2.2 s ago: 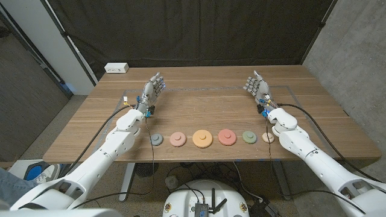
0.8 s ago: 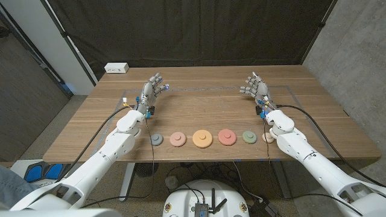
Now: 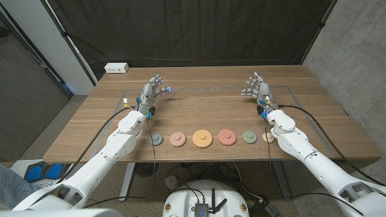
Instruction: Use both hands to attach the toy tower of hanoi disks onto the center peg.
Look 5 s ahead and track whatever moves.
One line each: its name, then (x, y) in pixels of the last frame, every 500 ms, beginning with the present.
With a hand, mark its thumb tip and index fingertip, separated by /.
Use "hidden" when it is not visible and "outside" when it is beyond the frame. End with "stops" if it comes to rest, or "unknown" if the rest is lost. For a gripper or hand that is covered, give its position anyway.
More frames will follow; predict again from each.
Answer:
left robot hand: (158, 75)/(161, 78) (159, 76)/(162, 79) (160, 77)/(163, 80) (161, 78)/(163, 81) (163, 80)/(162, 81) (166, 83)/(161, 81) (168, 86)/(160, 81) stops
right robot hand: (255, 72)/(250, 78) (253, 73)/(248, 78) (250, 75)/(247, 79) (250, 76)/(246, 81) (250, 78)/(247, 83) (248, 80)/(248, 84) (245, 82)/(250, 82) (243, 83)/(250, 80) (242, 84)/(251, 78) (242, 86)/(250, 77) (241, 87)/(249, 76)

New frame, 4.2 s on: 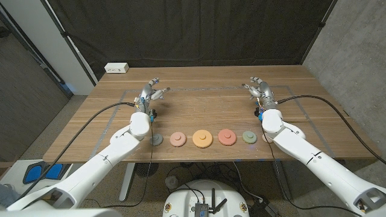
left robot hand: (169, 89)/(158, 79) (169, 88)/(158, 78) (169, 88)/(158, 76) (169, 89)/(157, 77) (169, 91)/(158, 77) (168, 93)/(159, 79) (168, 96)/(160, 80) (168, 97)/(162, 82) (167, 98)/(162, 84) stops
right robot hand: (242, 85)/(251, 78) (241, 87)/(250, 76) (240, 88)/(248, 75) (241, 90)/(249, 75) (242, 93)/(249, 78) (242, 96)/(249, 81) (241, 98)/(248, 83) (241, 99)/(248, 85) (242, 101)/(247, 87) (242, 102)/(247, 89) (243, 105)/(247, 91)

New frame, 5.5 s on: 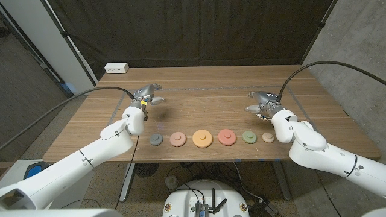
right robot hand: (245, 109)/(249, 95) (246, 114)/(249, 99) (247, 119)/(250, 102) (247, 123)/(250, 105) (246, 128)/(249, 110) (245, 133)/(250, 114) (245, 136)/(250, 118) (242, 137)/(245, 118) (236, 138)/(238, 119) (229, 139)/(232, 119) (225, 139)/(227, 118)

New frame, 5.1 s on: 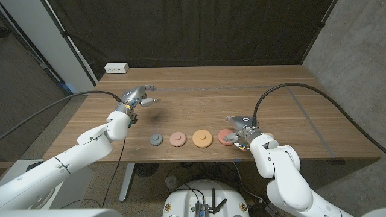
right robot hand: (224, 139)/(226, 118) (223, 140)/(225, 118) (223, 141)/(226, 119) (223, 142)/(226, 121) (223, 143)/(226, 123) stops

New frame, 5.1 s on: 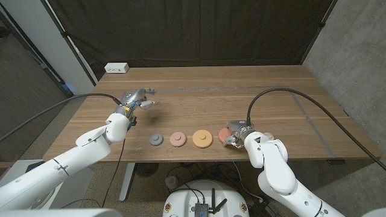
red disk: (227, 135) (227, 133) (225, 132) (222, 130) (217, 129) (212, 129) (208, 129) (203, 130) (202, 131) (202, 133) (202, 135)
right robot hand: (224, 143)/(227, 125) (222, 142)/(226, 123) (221, 140)/(224, 121) (219, 139)/(221, 119) (214, 138)/(215, 119) (210, 138)/(208, 118) (206, 138)/(204, 119) (203, 139)/(200, 119) (201, 139)/(197, 120) (202, 141)/(198, 123) (202, 143)/(198, 124)

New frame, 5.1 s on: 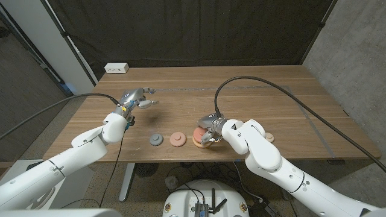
right robot hand: (202, 143)/(198, 124) (203, 144)/(198, 125) (203, 144)/(198, 125) (203, 145)/(198, 125) (203, 145)/(198, 125) (204, 146)/(199, 125) (205, 144)/(200, 124) (207, 141)/(202, 122) (212, 138)/(208, 118) (218, 134)/(216, 116) (222, 133)/(221, 115)

